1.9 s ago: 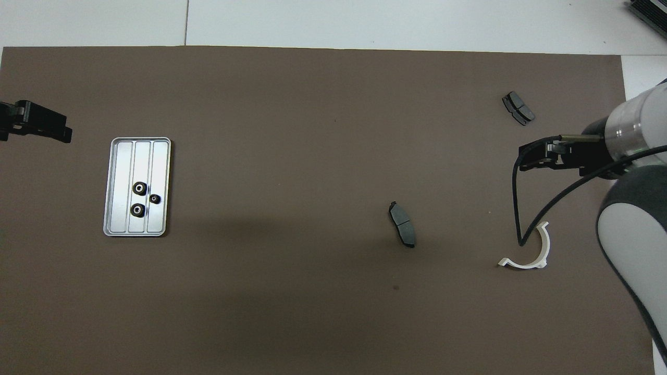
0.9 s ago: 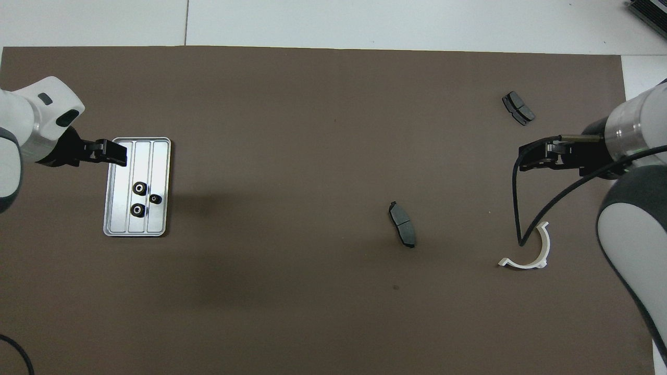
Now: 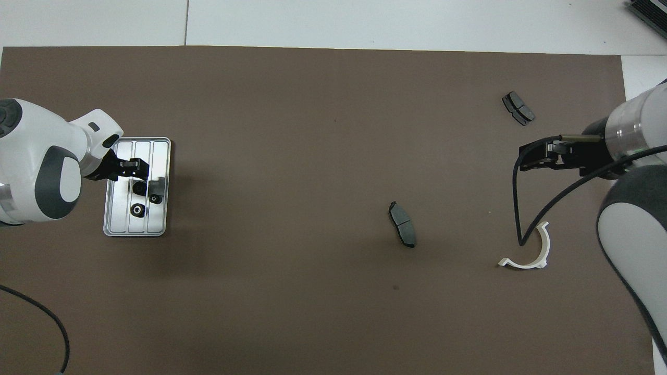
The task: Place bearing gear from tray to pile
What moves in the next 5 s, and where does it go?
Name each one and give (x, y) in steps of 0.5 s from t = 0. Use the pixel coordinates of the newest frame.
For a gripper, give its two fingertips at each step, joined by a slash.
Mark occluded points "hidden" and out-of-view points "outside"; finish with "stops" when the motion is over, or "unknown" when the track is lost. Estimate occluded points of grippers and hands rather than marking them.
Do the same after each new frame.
black bearing gear: (140, 189) (140, 189) (140, 189) (140, 189) (140, 189) (140, 189) (140, 189) (140, 189) (146, 173) (234, 173) hidden
robot's left gripper: (143, 173)/(115, 175) (145, 174)/(122, 176) (147, 177)/(127, 178) (146, 177)/(132, 178) (146, 177)/(134, 178) (147, 179)/(127, 181) (146, 188)/(129, 189) (145, 189)/(132, 190) (149, 172)/(135, 173) (238, 168)/(224, 171) (302, 188)/(284, 193)

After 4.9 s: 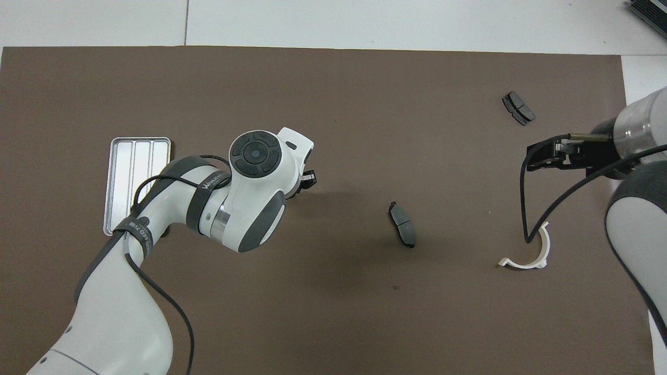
small black bearing gear: hidden hidden (155, 199) (155, 199) (155, 199) (155, 199) (155, 199) (155, 199) (155, 199) (156, 196) (173, 181)
robot's left gripper: (295, 187)/(282, 190) (303, 181)/(269, 192) (205, 153)/(174, 162) (172, 171)/(143, 178) (164, 188)/(136, 195) (162, 193)/(141, 199) (159, 198)/(142, 203) (163, 198)/(148, 202) (160, 199)/(148, 202) (159, 199)/(149, 202) (161, 175)/(151, 178)
robot's right gripper: (587, 171)/(531, 165) (567, 170)/(513, 166) (488, 176)/(439, 172) (383, 185)/(342, 178) (334, 193)/(297, 181) (318, 197)/(284, 186) (312, 194)/(287, 187) (308, 199)/(286, 193) (307, 196)/(294, 193) (364, 179)/(350, 176) (418, 182)/(403, 181)

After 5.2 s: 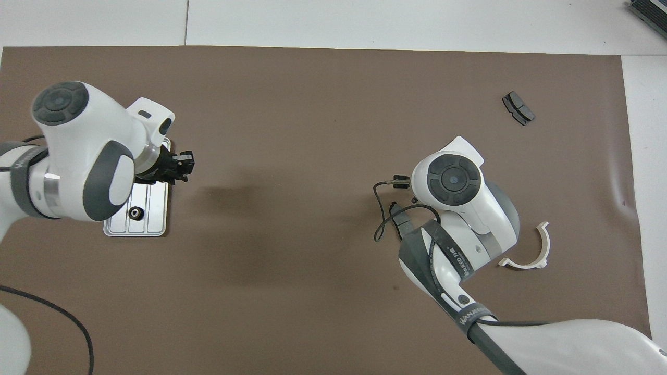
small black bearing gear: (181, 174) hidden hidden (299, 197) (299, 197) (299, 197) hidden hidden hidden hidden hidden
black bearing gear: (135, 214) (135, 214) (135, 214) hidden (135, 214) (135, 214) (135, 214) (135, 214) (136, 213) (141, 204) (187, 176)
robot's left gripper: (184, 175)/(174, 178) (294, 199)/(284, 203) (308, 196)/(287, 204) (269, 170)/(241, 183) (169, 171)/(139, 178) (150, 197)/(123, 200) (151, 205)/(127, 207) (146, 208)/(124, 209) (144, 208)/(128, 209) (143, 200)/(130, 201) (196, 174)/(181, 177)
robot's right gripper: (431, 183)/(416, 183) (477, 187)/(463, 189) (501, 187)/(484, 191) (498, 183)/(466, 188) (428, 183)/(394, 179) (343, 192)/(309, 183) (322, 192)/(293, 184) (311, 199)/(290, 194) (308, 195)/(299, 193) (335, 174)/(326, 171) (418, 176)/(409, 174)

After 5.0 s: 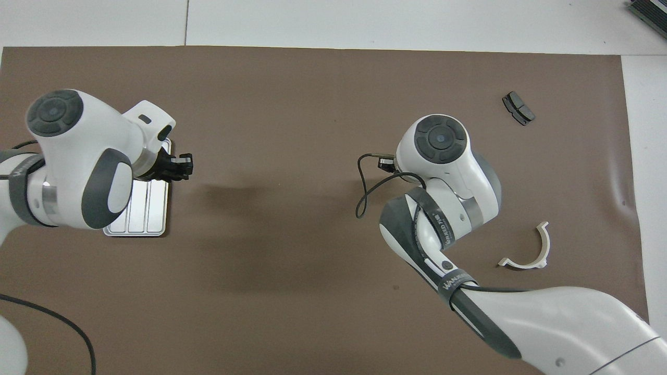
black bearing gear: (179, 175) (260, 187) (278, 194) (278, 194) (278, 194) (278, 194) hidden hidden hidden hidden hidden
robot's left gripper: (186, 173)/(171, 176) (266, 188)/(252, 192) (288, 185)/(263, 192) (250, 144)/(221, 154) (155, 134)/(121, 141) (116, 142)/(68, 149) (105, 142)/(48, 147) (102, 142)/(46, 147) (90, 139)/(33, 145) (85, 139)/(27, 146) (85, 139)/(27, 146)
robot's right gripper: (413, 174)/(403, 172) (452, 185)/(442, 183) (467, 187)/(443, 184) (452, 182)/(416, 175) (366, 193)/(330, 179) (326, 194)/(292, 180) (308, 207)/(275, 196) (297, 203)/(275, 197) (291, 195)/(271, 189) stops

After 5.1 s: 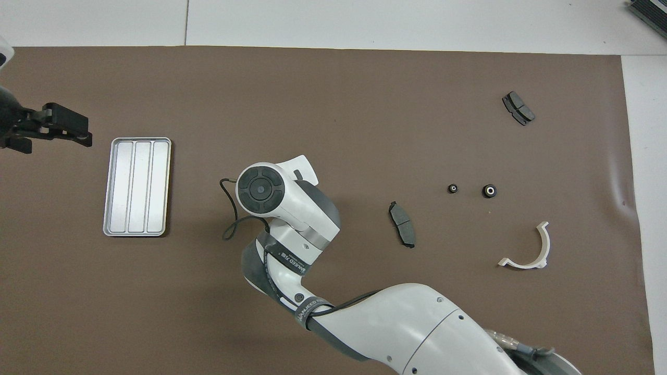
robot's right gripper: (289, 193)/(271, 188) (286, 192)/(274, 189) (293, 179)/(280, 175) (365, 139)/(351, 136) (443, 148)/(430, 148) (485, 148)/(471, 148) (510, 136)/(475, 135) (545, 128)/(500, 127) (583, 152)/(527, 149) (594, 170)/(536, 166) (591, 171)/(533, 167)

